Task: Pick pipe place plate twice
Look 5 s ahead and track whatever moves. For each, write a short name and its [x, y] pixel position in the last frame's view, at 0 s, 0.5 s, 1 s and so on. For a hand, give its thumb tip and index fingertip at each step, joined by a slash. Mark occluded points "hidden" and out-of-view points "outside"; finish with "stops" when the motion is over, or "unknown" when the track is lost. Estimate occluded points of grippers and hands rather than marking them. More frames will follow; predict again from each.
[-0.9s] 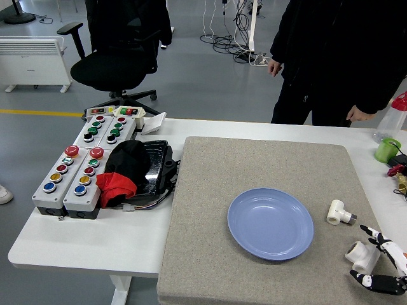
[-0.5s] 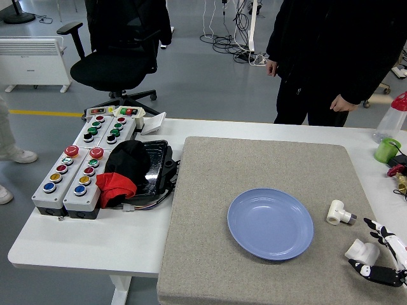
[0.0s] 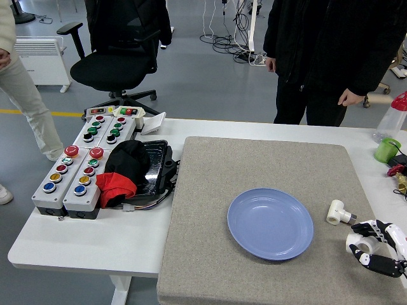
large white tee pipe fitting: [362, 243] [345, 215] [290, 217] [273, 223] [281, 232] [286, 236] stops
white pipe fitting with metal valve: [340, 213] [340, 213] [340, 213] [340, 213] [340, 213] [340, 213] [340, 213] [339, 212] [304, 199] [270, 201] [265, 211]
black and white robot hand: [350, 245]/[351, 227] [333, 221]/[334, 203] [279, 224]/[277, 205] [260, 230]/[259, 196] [280, 218]/[286, 173] [319, 207]/[331, 165] [324, 217]/[336, 179] [324, 215]/[329, 191] [290, 204]/[291, 183] [257, 208]/[254, 189] [250, 216]/[254, 177]
left hand of person in black: [273, 72]/[269, 71] outside outside [310, 64]/[307, 62] [309, 65]/[307, 63] [308, 67]/[305, 65] [308, 68]/[305, 67] [308, 69]/[304, 67] [308, 69]/[304, 67] [308, 69]/[304, 67] [298, 37]/[294, 47]
right hand of person in black: [338, 104]/[344, 105] [362, 99]/[366, 107] [375, 90]/[378, 94] [371, 90]/[375, 94] [370, 96]/[373, 101] [375, 98]/[379, 104] [376, 98]/[380, 103] [375, 97]/[378, 102] [375, 97]/[379, 102] [373, 97]/[378, 102] [373, 91]/[377, 97]
left hand of person in cream: outside [15, 51]/[25, 58] [12, 51]/[24, 59] [10, 51]/[21, 59] [8, 51]/[17, 59] [6, 53]/[15, 58] [5, 52]/[14, 58] outside outside outside outside
right hand of person in cream: [1, 56]/[0, 67] [8, 53]/[5, 68] [4, 51]/[1, 68] [2, 50]/[0, 69] [5, 47]/[0, 68] [8, 44]/[0, 68] [7, 46]/[0, 67] [50, 29]/[48, 39] [36, 45]/[36, 52] outside [34, 46]/[34, 50]

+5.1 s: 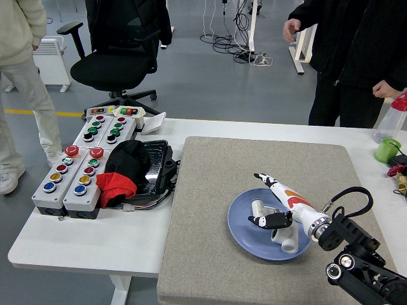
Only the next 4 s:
large white tee pipe fitting: [286, 236] [286, 236] [286, 236] [286, 236] [286, 236] [286, 236] [286, 235] [285, 230] [284, 224]
black and white robot hand: [248, 218]/[254, 175] [287, 167]/[309, 128] [382, 168]/[398, 142] outside outside outside outside outside outside
left hand of person in black: [296, 30]/[292, 43] [288, 27]/[282, 36] [242, 10]/[238, 9] [257, 49]/[253, 50] [279, 82]/[273, 87] [291, 146]/[279, 156] [293, 205]/[280, 225] [289, 217]/[279, 237] [286, 211]/[274, 231]
right hand of person in black: [373, 90]/[376, 96] [347, 69]/[350, 75] [350, 102]/[353, 112] [366, 111]/[363, 118] outside outside outside outside [352, 61]/[345, 69]
right hand of person in cream: [34, 46]/[34, 50] [18, 61]/[24, 63] outside outside outside outside outside outside outside

